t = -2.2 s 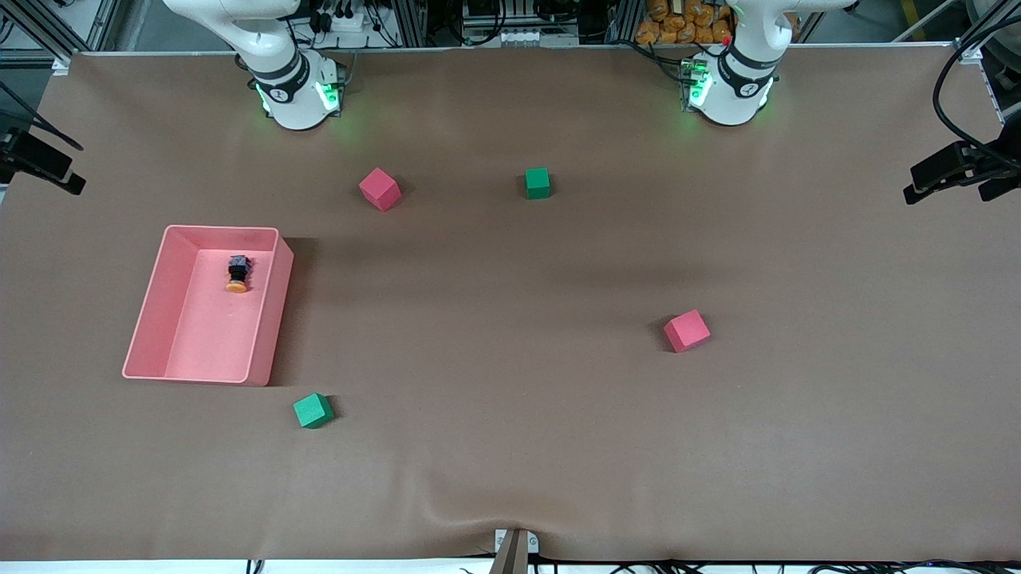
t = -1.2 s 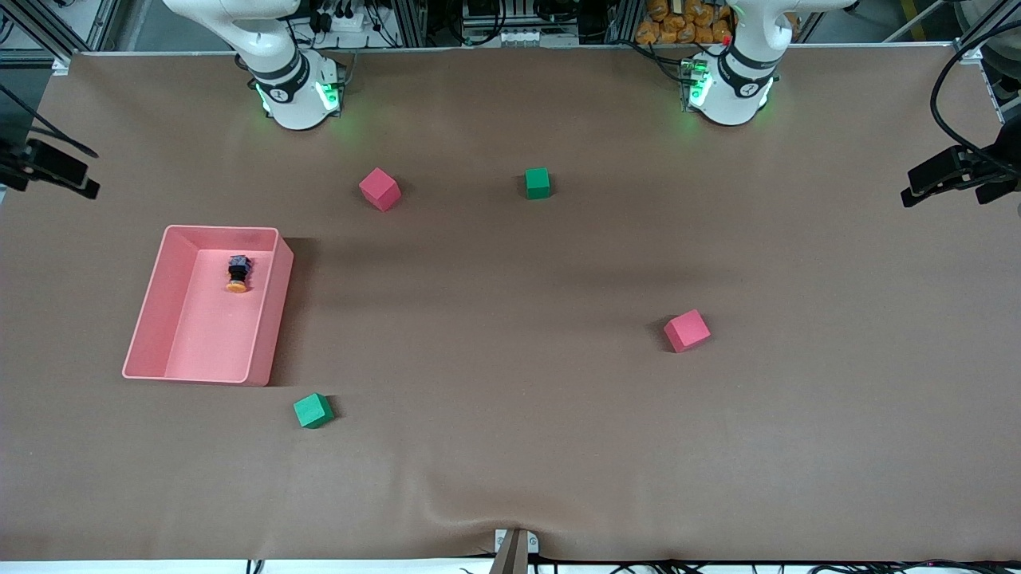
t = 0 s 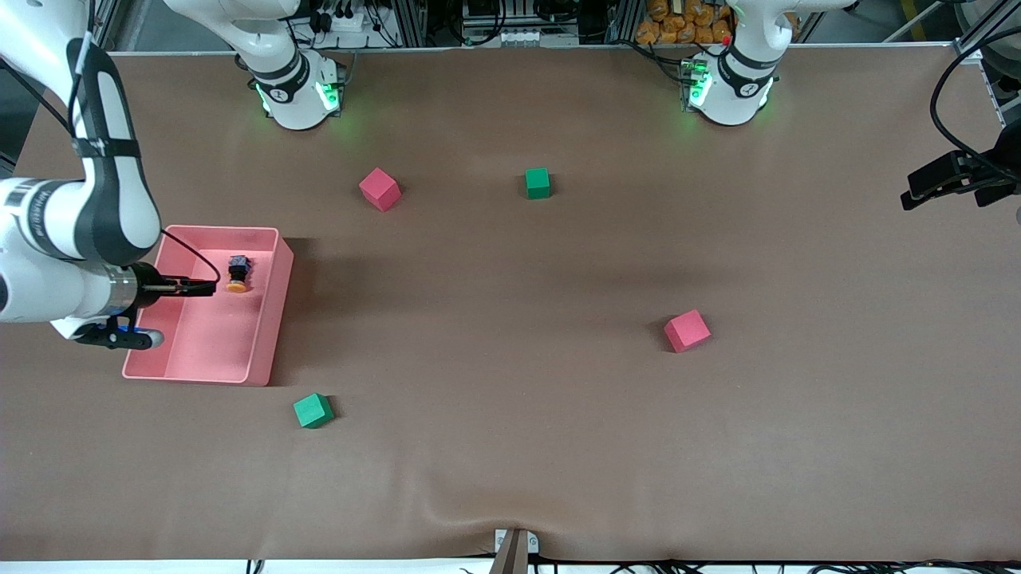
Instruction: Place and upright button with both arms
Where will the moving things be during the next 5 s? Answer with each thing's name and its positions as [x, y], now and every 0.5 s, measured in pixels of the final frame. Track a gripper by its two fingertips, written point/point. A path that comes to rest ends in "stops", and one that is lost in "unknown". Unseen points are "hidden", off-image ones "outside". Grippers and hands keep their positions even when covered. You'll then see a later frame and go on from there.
black push button with orange cap: [238, 273] [238, 273] [238, 273] [238, 273] [238, 273] [238, 273] [239, 274] [239, 274] [240, 288] [242, 310] [244, 331]
robot's right gripper: [167, 282]/[212, 286] [195, 267]/[234, 268] [209, 253]/[247, 255] [217, 255]/[254, 256] [221, 256]/[258, 256] [226, 262]/[263, 261] [225, 263]/[262, 261] [236, 265]/[254, 264] [235, 266]/[253, 265] [204, 282]/[222, 279] [236, 322]/[257, 315]

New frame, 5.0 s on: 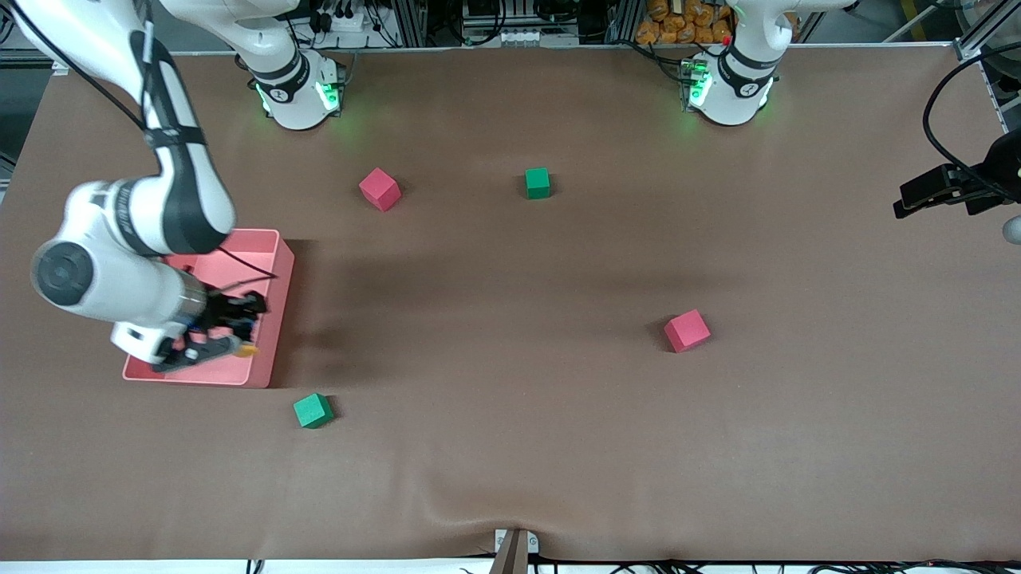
black push button with orange cap: [244, 332] [379, 347] [482, 340] [523, 314] [526, 312] hidden [526, 312] [526, 312] [526, 312] [526, 312] hidden
robot's left gripper: [899, 213]/[966, 208] [897, 214]/[964, 210] [896, 214]/[962, 210] [894, 215]/[960, 211] [893, 215]/[959, 212] [871, 221]/[934, 219] [782, 255]/[838, 260] [700, 273]/[754, 276] [596, 296]/[646, 293] [533, 299]/[578, 293] [513, 318]/[555, 310]
robot's right gripper: [238, 322]/[258, 316] [380, 343]/[399, 336] [476, 329]/[495, 327] [516, 303]/[534, 301] [512, 298]/[551, 294] [451, 312]/[495, 313] [380, 315]/[425, 312] [281, 317]/[325, 307] [224, 317]/[269, 303] [210, 314]/[255, 300] [206, 310]/[252, 302]

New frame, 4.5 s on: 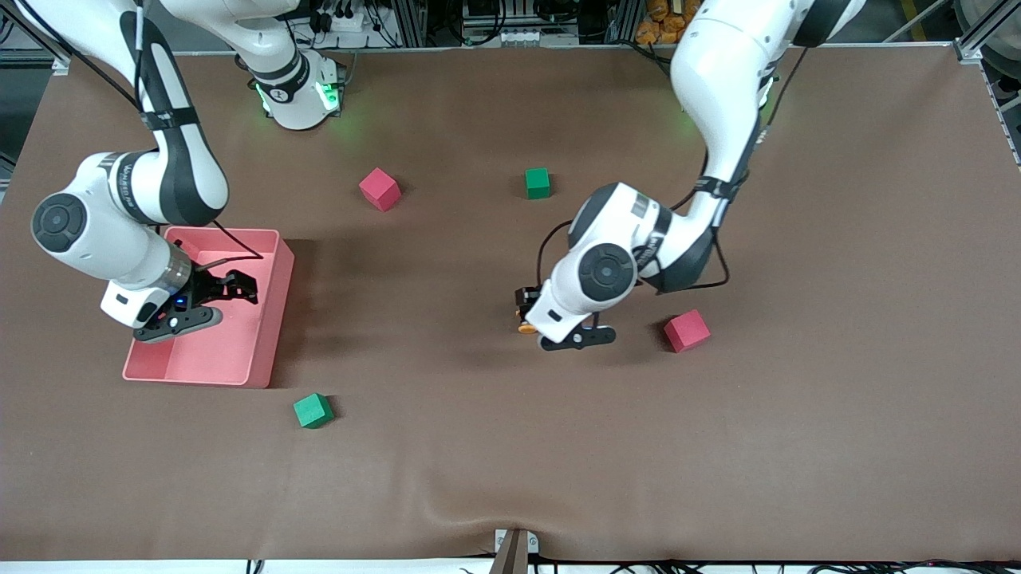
black push button with orange cap: [526, 312] hidden hidden hidden hidden hidden hidden [493, 298] [500, 287] [505, 280] [511, 280]
robot's left gripper: [530, 299]/[575, 294] [513, 319]/[554, 311] [505, 319]/[545, 311] [507, 318]/[542, 311] [509, 318]/[541, 312] [515, 317]/[536, 313] [509, 323]/[528, 320] [486, 307]/[505, 300] [493, 292]/[510, 281] [497, 287]/[512, 275] [508, 290]/[523, 279]
robot's right gripper: [209, 314]/[253, 300] [206, 309]/[252, 301] [190, 300]/[236, 296] [148, 294]/[198, 292] [102, 276]/[157, 274] [77, 254]/[136, 251] [54, 221]/[115, 219] [52, 220]/[113, 218] [37, 219]/[100, 217] [26, 214]/[92, 212] [22, 202]/[88, 199]

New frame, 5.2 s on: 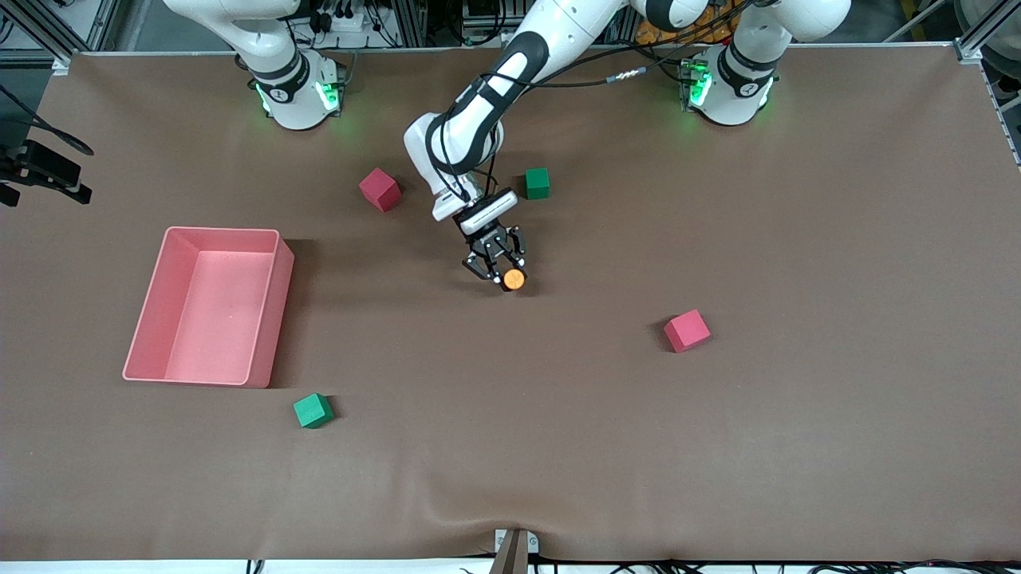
robot's left gripper: [509, 290]/[523, 279] [516, 293]/[530, 283] [512, 296]/[532, 280] [503, 296]/[534, 273] [498, 280]/[532, 255] [488, 252]/[526, 227] [517, 261]/[561, 235] [583, 304]/[636, 285] [684, 339]/[746, 330] [758, 323]/[817, 319] [801, 217]/[867, 214]
robot's right gripper: [20, 201]/[87, 198] [21, 198]/[86, 201] [21, 198]/[86, 201] [48, 203]/[113, 203] [54, 205]/[119, 205] [49, 205]/[113, 206] [12, 199]/[76, 205] [28, 201]/[92, 205] stops

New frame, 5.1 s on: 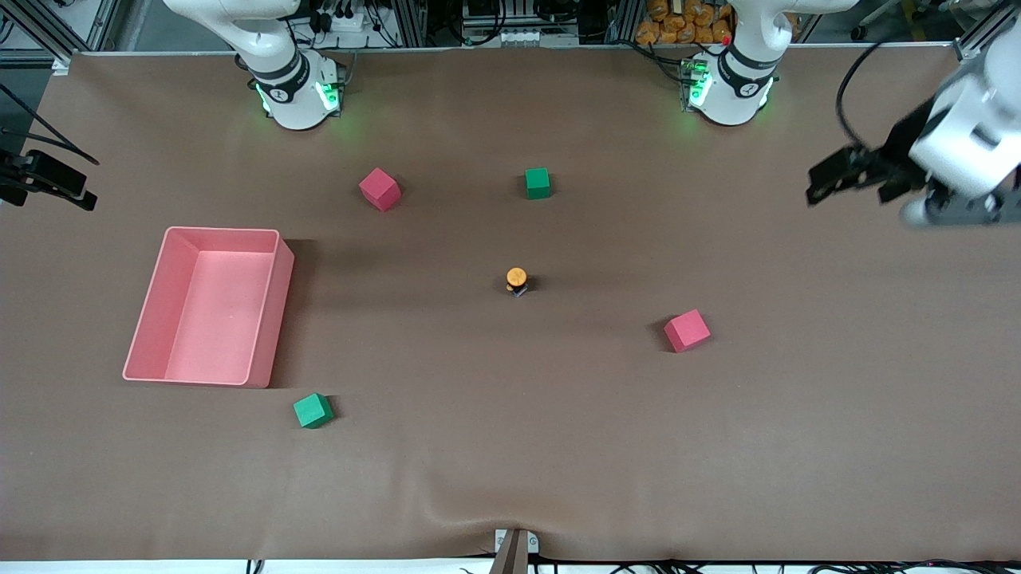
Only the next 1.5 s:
robot's left gripper: [811, 199]/[878, 196] [846, 168]/[916, 166] [857, 157]/[925, 155] [857, 166]/[925, 163]

